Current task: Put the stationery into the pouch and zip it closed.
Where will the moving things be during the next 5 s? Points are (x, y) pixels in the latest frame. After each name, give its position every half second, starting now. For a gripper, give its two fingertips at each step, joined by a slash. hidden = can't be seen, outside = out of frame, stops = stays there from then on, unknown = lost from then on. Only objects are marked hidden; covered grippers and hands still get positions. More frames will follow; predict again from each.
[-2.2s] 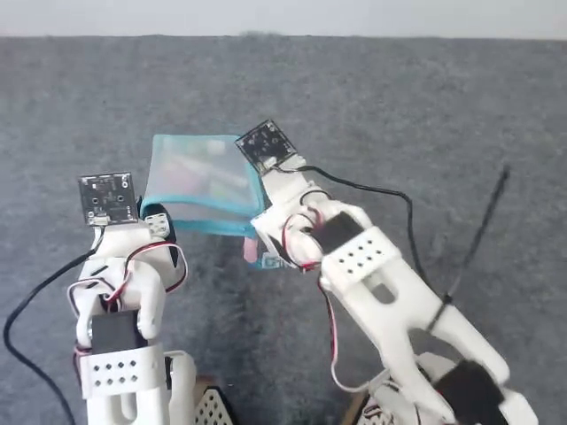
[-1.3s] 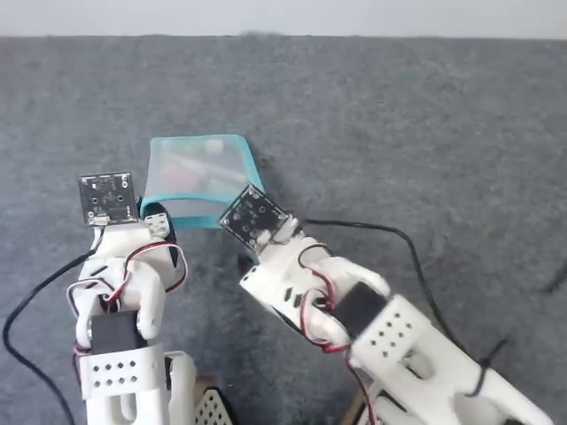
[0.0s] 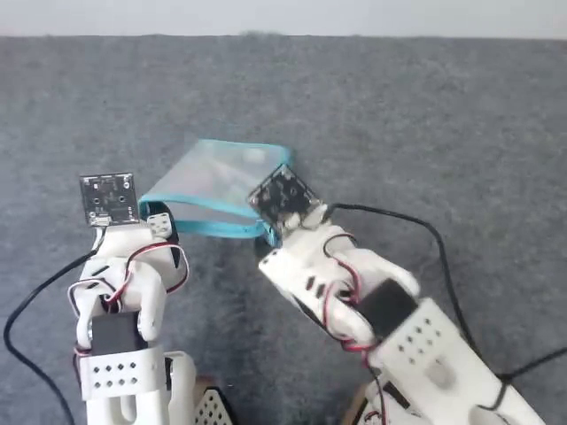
mesh zipper pouch with blue trim: (223, 189) (250, 200) (264, 204) (263, 202) (260, 200) (259, 197) (258, 197) (257, 197) (257, 197) (255, 194) (254, 193)
green glue stick: (241, 154) (282, 169) (299, 173) (291, 168) (283, 164) (279, 162) (278, 162) (278, 162) (277, 162) (274, 159) (269, 157)
pink eraser: (206, 175) (235, 185) (247, 185) (244, 182) (241, 180) (238, 179) (238, 179) (238, 178) (237, 178) (235, 178) (233, 177)
green and black marker: (227, 180) (255, 192) (266, 195) (262, 195) (258, 194) (255, 190) (255, 190) (255, 190) (255, 190) (253, 189) (251, 188)
white pen: (239, 178) (271, 192) (285, 196) (282, 193) (278, 191) (275, 190) (275, 190) (275, 190) (275, 190) (271, 188) (269, 185)
light blue pen: (239, 194) (265, 206) (277, 212) (275, 212) (272, 210) (270, 207) stops
left gripper: (141, 204)/(146, 205) (168, 202)/(173, 203) (186, 206)/(191, 206) (191, 211)/(196, 212) stops
right gripper: (259, 239)/(268, 232) (240, 263)/(250, 253) (226, 282)/(248, 249) (259, 275)/(311, 200) (276, 263)/(344, 178) (262, 258)/(333, 184) (258, 261)/(317, 200) (255, 264)/(301, 217) (251, 267)/(285, 233) (251, 265)/(283, 231) (249, 269)/(285, 221)

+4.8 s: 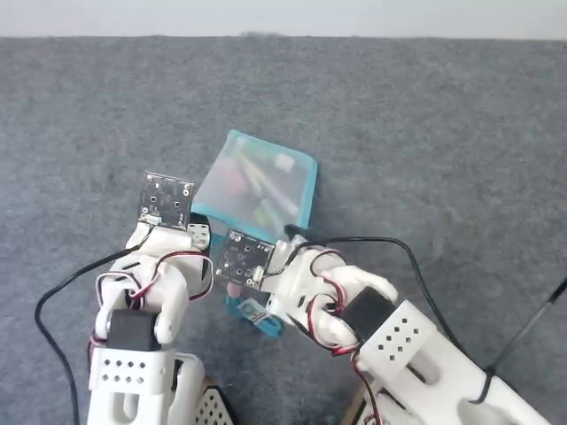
mesh zipper pouch with blue trim: (253, 193) (254, 193) (250, 190) (246, 184) (243, 168) (245, 175) (247, 181) (250, 188) (273, 183) (272, 195) (274, 202)
green glue stick: (269, 157) (269, 157) (263, 159) (259, 161) hidden hidden hidden hidden hidden hidden (291, 154)
pink eraser: (233, 177) (233, 177) (229, 177) (226, 174) (229, 163) (231, 166) (233, 169) (235, 172) (258, 170) stops
green and black marker: (251, 188) (251, 188) (246, 185) (245, 181) (254, 174) hidden hidden hidden hidden hidden (273, 182)
white pen: (269, 185) (269, 185) hidden hidden hidden hidden hidden hidden hidden hidden (291, 189)
light blue pen: (268, 205) (268, 205) hidden hidden hidden hidden hidden hidden hidden hidden (288, 219)
left gripper: (191, 212)/(197, 213) (191, 212)/(197, 213) (188, 211)/(194, 211) (186, 212)/(199, 213) (192, 225)/(238, 231) (192, 222)/(224, 227) (191, 220)/(211, 222) (190, 217)/(197, 218) (175, 211)/(181, 212) (171, 212)/(191, 211) (167, 214)/(201, 212)
right gripper: (250, 272)/(286, 226) (247, 266)/(283, 213) (261, 246)/(283, 219) (274, 226)/(282, 218) (277, 200)/(285, 194) (273, 212)/(281, 205) (268, 224)/(276, 217) (264, 236)/(272, 228) (309, 228)/(317, 221) (340, 228)/(374, 210) (365, 232)/(423, 201)

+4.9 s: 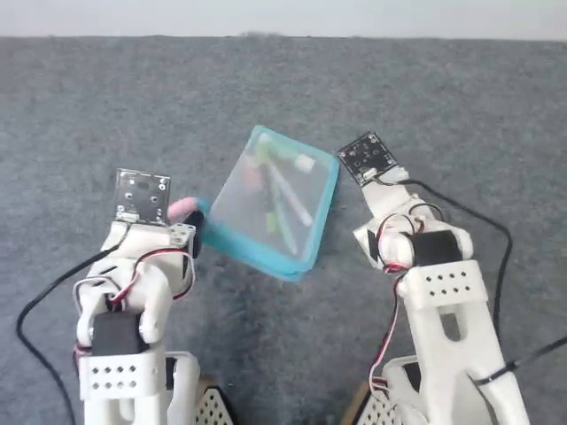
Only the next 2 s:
mesh zipper pouch with blue trim: (272, 204) (274, 197) (282, 199) stops
green glue stick: (289, 155) (291, 152) (295, 145) stops
pink eraser: (252, 173) (258, 169) (263, 170) stops
green and black marker: (268, 188) (274, 178) (280, 179) (279, 183) (277, 184)
light blue pen: (283, 219) (289, 214) (295, 217) stops
left gripper: (168, 213)/(198, 211) (155, 213)/(199, 205) (167, 228)/(208, 223) (172, 255)/(211, 256) (174, 264)/(212, 268)
right gripper: (364, 228)/(420, 200) (370, 236)/(435, 209) (385, 256)/(448, 236) (392, 266)/(429, 257) (393, 269)/(411, 264)

